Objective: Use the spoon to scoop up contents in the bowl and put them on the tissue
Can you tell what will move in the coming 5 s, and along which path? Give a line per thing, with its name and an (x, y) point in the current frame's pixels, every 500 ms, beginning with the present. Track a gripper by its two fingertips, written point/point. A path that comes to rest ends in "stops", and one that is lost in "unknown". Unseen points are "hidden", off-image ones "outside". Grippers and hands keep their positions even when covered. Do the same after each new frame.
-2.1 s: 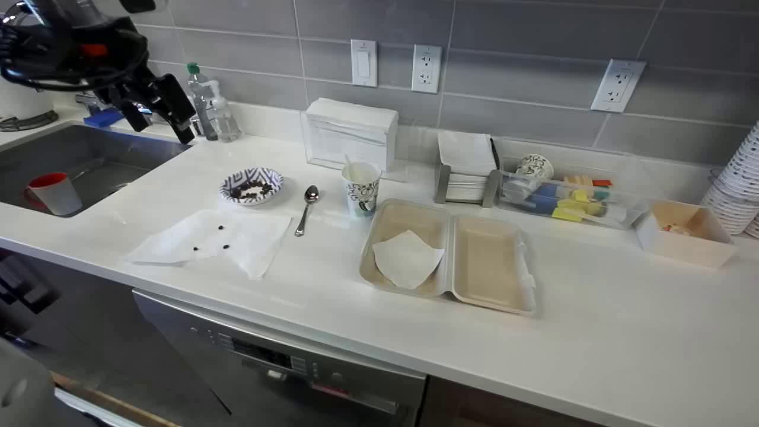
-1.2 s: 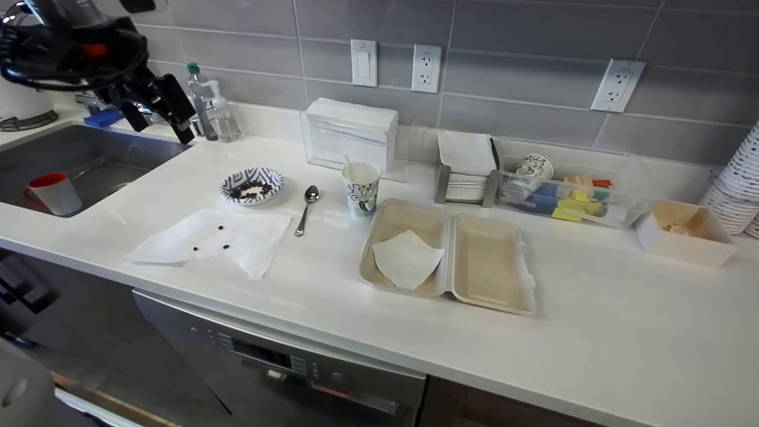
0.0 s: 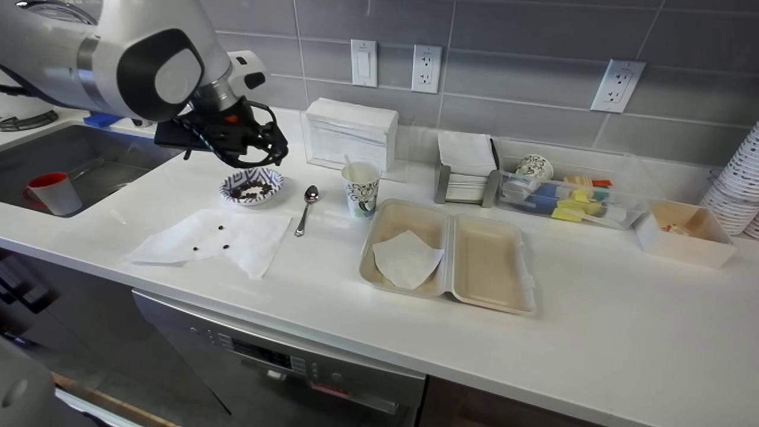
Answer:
gripper: (278, 162)/(238, 159) (303, 181)/(265, 178) (309, 194)/(271, 192) (313, 199)/(277, 197) (313, 198)/(277, 196) (314, 198)/(277, 199) (315, 196)/(279, 198) (318, 197)/(282, 197) (319, 201)/(284, 201) (313, 205)/(294, 204) (308, 208)/(300, 208)

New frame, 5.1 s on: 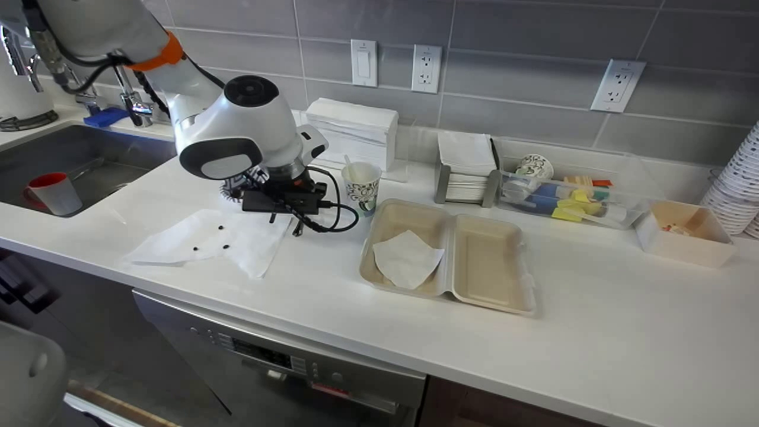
metal spoon: (305, 210) (304, 210) (304, 210) (306, 209) (307, 209) (307, 209) (307, 209) (307, 209) (308, 202) (301, 185) (270, 167)
gripper: (308, 208)/(300, 208) (306, 208)/(302, 208) (306, 208)/(302, 208) (308, 206)/(304, 206) (309, 207)/(305, 207) (309, 206)/(305, 207) (309, 206)/(305, 207) (309, 206)/(305, 207) (310, 201)/(307, 202) (308, 186)/(304, 187) (269, 165)/(265, 166)

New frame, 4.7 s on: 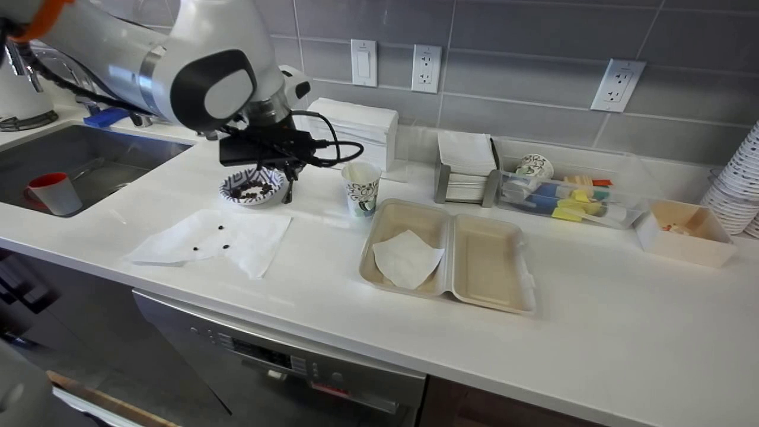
metal spoon: (292, 176) (251, 159) (240, 164) (245, 174) (248, 182) (249, 187) (247, 189) (245, 190) (248, 192) (254, 193) (258, 193)
gripper: (295, 178)/(291, 178) (254, 158)/(250, 158) (242, 159)/(238, 160) (254, 170)/(251, 171) (258, 181)/(256, 183) (260, 184)/(258, 185) (258, 184)/(255, 186) (258, 188)/(255, 190) (258, 188)/(255, 190) (264, 192)/(261, 193) (268, 190)/(266, 192)

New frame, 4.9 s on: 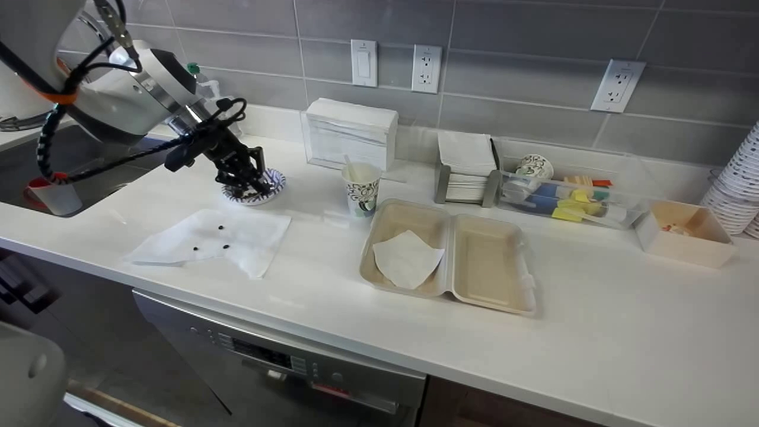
metal spoon: (259, 193) (255, 193) (247, 193) (239, 192) (236, 191) (234, 190) (233, 190) (231, 189) (229, 184) (226, 188) (224, 191)
gripper: (268, 191)/(266, 192) (266, 191)/(263, 193) (257, 189)/(255, 190) (248, 188)/(245, 190) (244, 187)/(242, 188) (242, 185)/(240, 187) (240, 185)/(238, 186) (237, 186)/(234, 186) (234, 179)/(231, 180) (230, 181)/(226, 181) (229, 193)/(225, 193)

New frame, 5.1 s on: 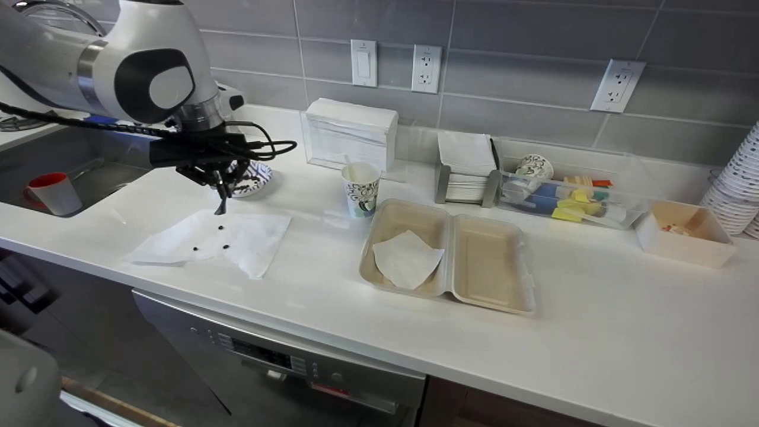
metal spoon: (224, 195) (218, 216) (214, 229) (211, 236) (212, 233) (207, 228) (206, 227) (211, 223) (226, 213) (253, 203) (278, 198)
gripper: (229, 196)/(225, 196) (223, 217)/(219, 218) (222, 225)/(218, 226) (220, 236)/(216, 237) (222, 232)/(219, 233) (222, 225)/(218, 228) (216, 225)/(213, 227) (225, 223)/(223, 226) (235, 212)/(232, 214) (266, 204)/(263, 205) (284, 193)/(281, 193)

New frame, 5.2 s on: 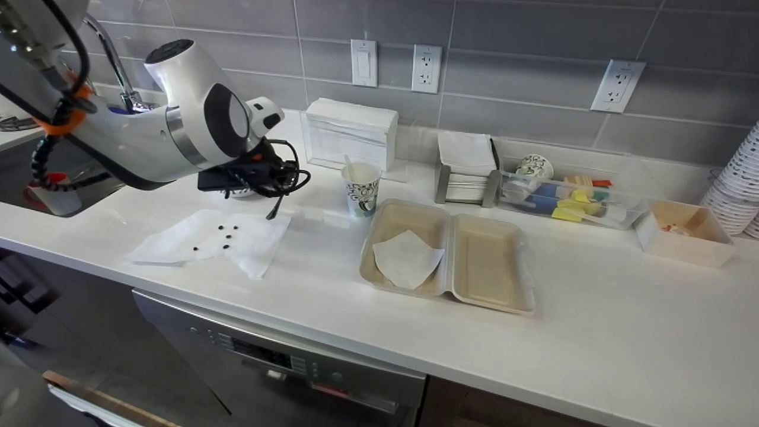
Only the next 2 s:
metal spoon: (281, 197) (292, 204) (296, 203) (309, 207) (310, 209)
gripper: (286, 192)/(283, 192) (296, 201)/(293, 201) (301, 200)/(298, 200) (315, 206)/(312, 207) (316, 204)/(311, 205)

